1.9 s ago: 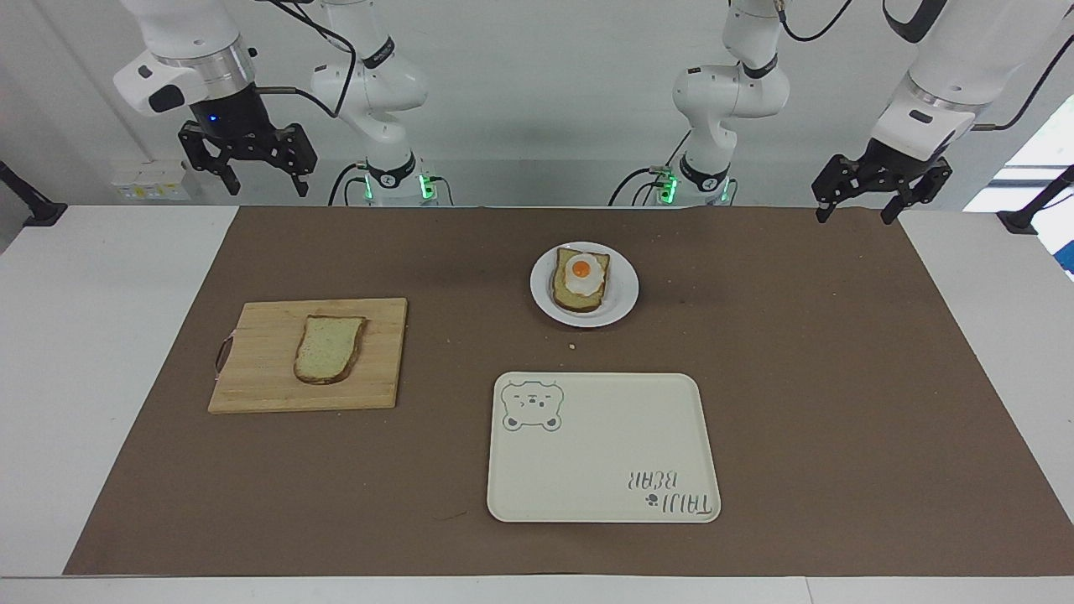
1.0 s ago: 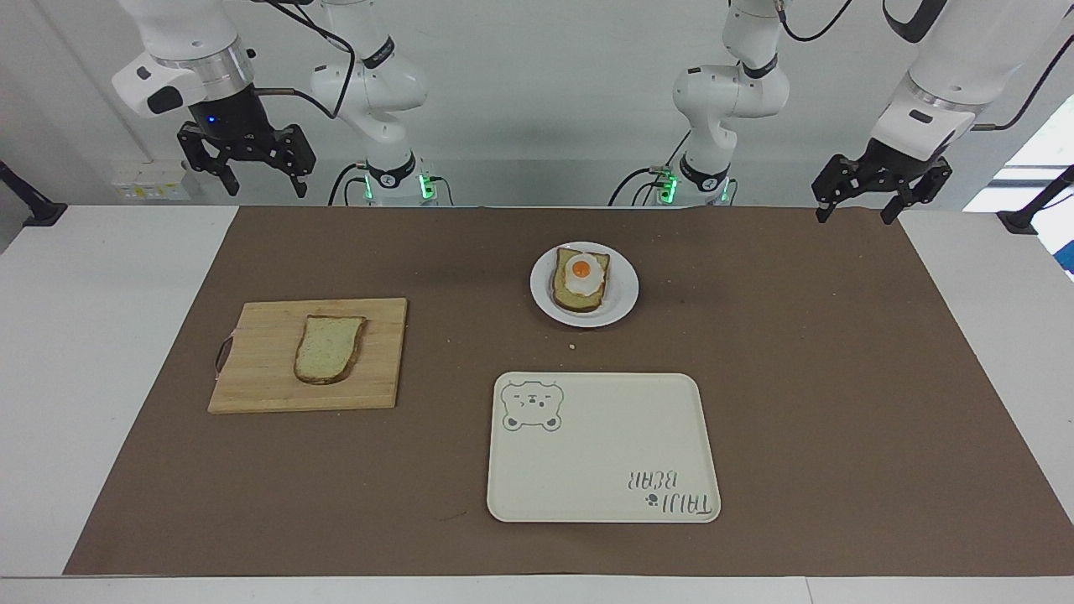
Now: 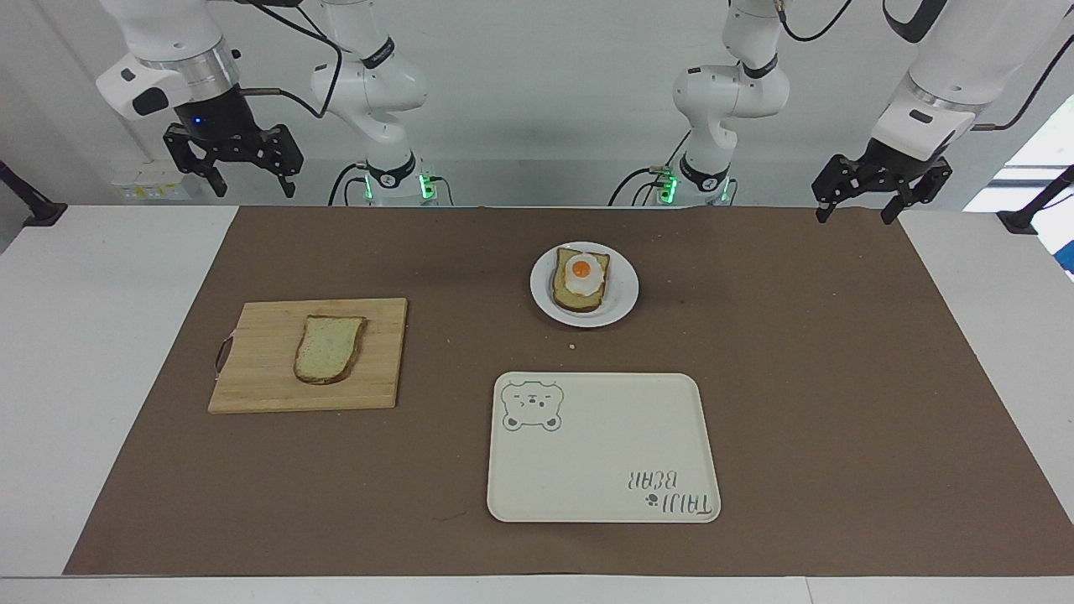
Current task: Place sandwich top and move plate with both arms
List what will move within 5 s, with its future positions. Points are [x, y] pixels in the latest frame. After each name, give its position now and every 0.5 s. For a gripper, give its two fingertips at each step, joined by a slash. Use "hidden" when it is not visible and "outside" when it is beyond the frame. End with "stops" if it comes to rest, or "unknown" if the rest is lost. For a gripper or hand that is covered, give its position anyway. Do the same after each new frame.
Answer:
robot's left gripper: [825, 217]/[886, 217] [825, 217]/[886, 217] [825, 217]/[886, 217] [825, 217]/[886, 217] [825, 217]/[886, 217] [825, 217]/[885, 217] [822, 212]/[882, 213] [821, 211]/[881, 212] [817, 210]/[877, 212] [811, 210]/[870, 213] [777, 218]/[828, 230]
robot's right gripper: [221, 192]/[286, 193] [207, 205]/[271, 204] [215, 231]/[278, 229] [236, 268]/[295, 265] [252, 313]/[309, 309] [249, 336]/[306, 331] [255, 356]/[309, 348] [263, 356]/[312, 349] [271, 354]/[315, 349] [281, 354]/[319, 350] [294, 356]/[317, 353]

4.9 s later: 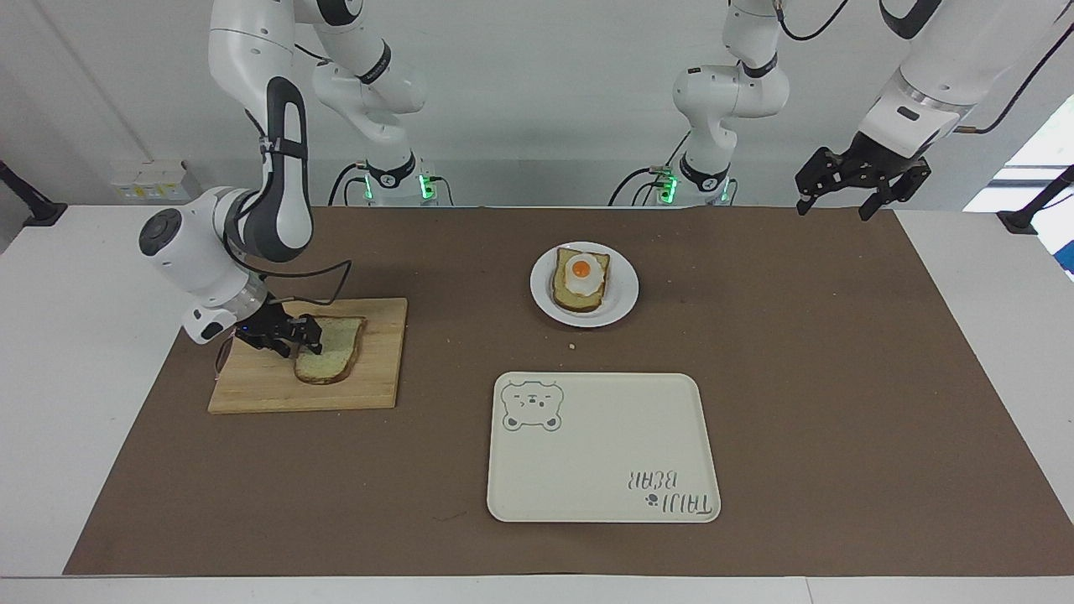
plain bread slice: [329, 349] [329, 349] [329, 350] [331, 343] [380, 315] [443, 301] [515, 288] [586, 279] stops
robot's left gripper: [789, 215]/[842, 223] [735, 233]/[777, 252] stops
robot's right gripper: [292, 355]/[317, 353] [302, 356]/[312, 355] [304, 354]/[308, 354] [310, 337]/[314, 337] [356, 323]/[360, 321] [445, 304]/[450, 302] [517, 285]/[522, 284] [566, 286]/[571, 285] [573, 283]/[577, 282] [566, 286]/[575, 284] [544, 294]/[586, 287]

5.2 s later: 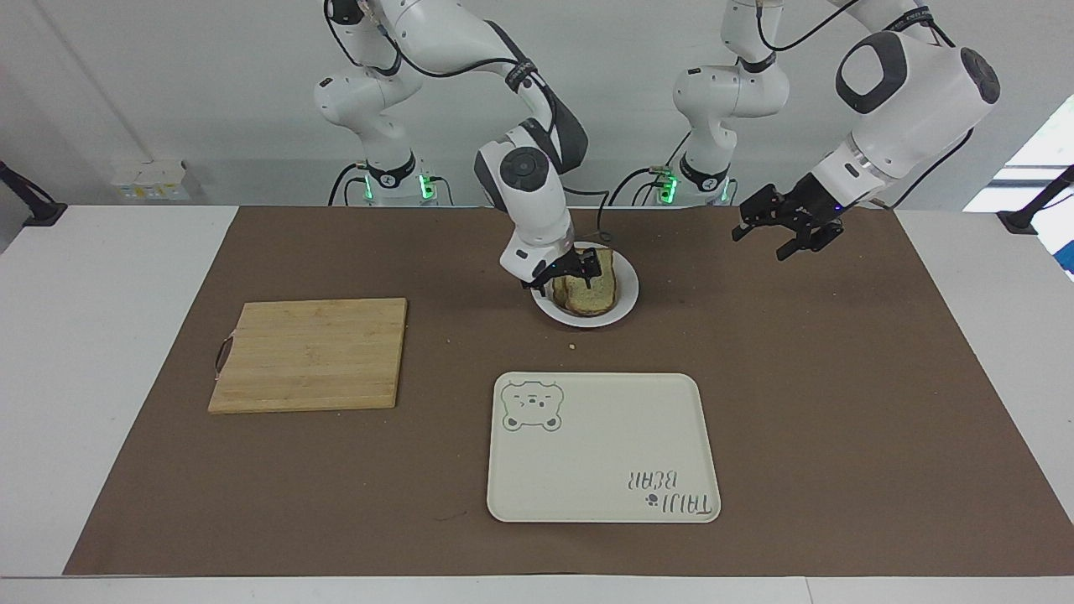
plain bread slice: [587, 282] [587, 282] [587, 282] [587, 282] [587, 282] [586, 281] [581, 279] [591, 287] [604, 306] [611, 363] [614, 409]
round white plate: [584, 285] [584, 285] [584, 285] [584, 285] [584, 285] [583, 285] [578, 284] [589, 292] [602, 311] [608, 368] [611, 413]
bread slice with fried egg: [581, 280] [581, 280] [581, 280] [581, 280] [581, 280] [580, 280] [574, 280] [584, 289] [597, 308] [603, 364] [606, 409]
robot's left gripper: [738, 237]/[780, 255] [729, 249]/[769, 266] [692, 270]/[723, 293] [637, 277]/[665, 297] [623, 275]/[645, 291] [621, 278]/[633, 287] [621, 283]/[623, 285] [631, 287]/[632, 288] [651, 305]/[652, 306] [665, 362]/[666, 363] [663, 402]/[665, 402]
robot's right gripper: [528, 298]/[573, 291] [460, 312]/[510, 306] [395, 308]/[448, 305] [319, 257]/[375, 255] [280, 210]/[337, 208] [249, 184]/[309, 183] [223, 135]/[288, 135] [220, 160]/[284, 161] stops

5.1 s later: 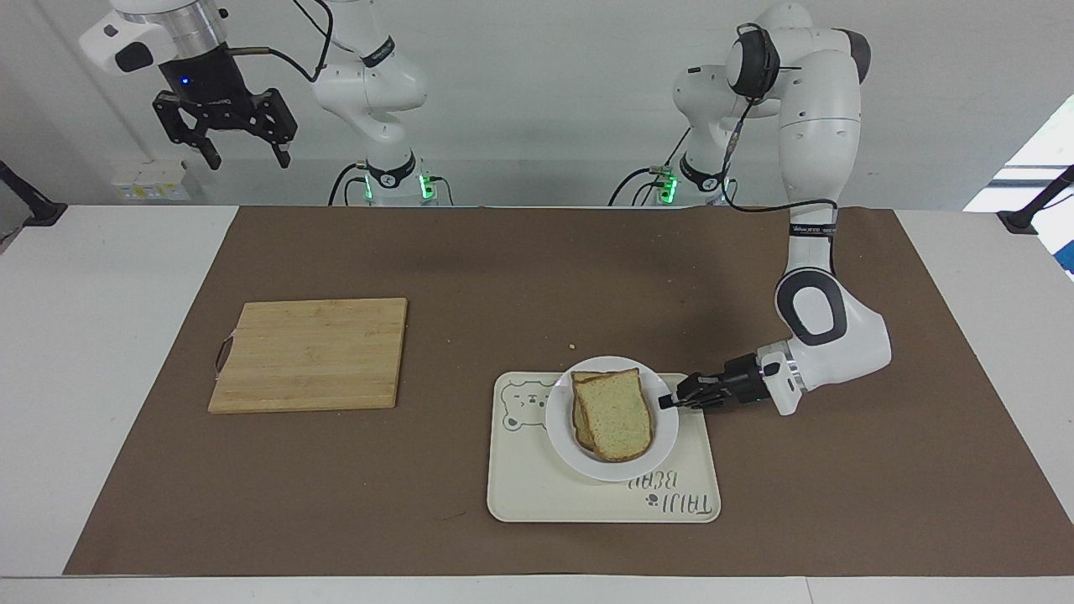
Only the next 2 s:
robot's left gripper: [664, 405]/[665, 406] [676, 404]/[689, 413] [729, 379]/[765, 387] [812, 330]/[865, 331] [832, 241]/[890, 241]

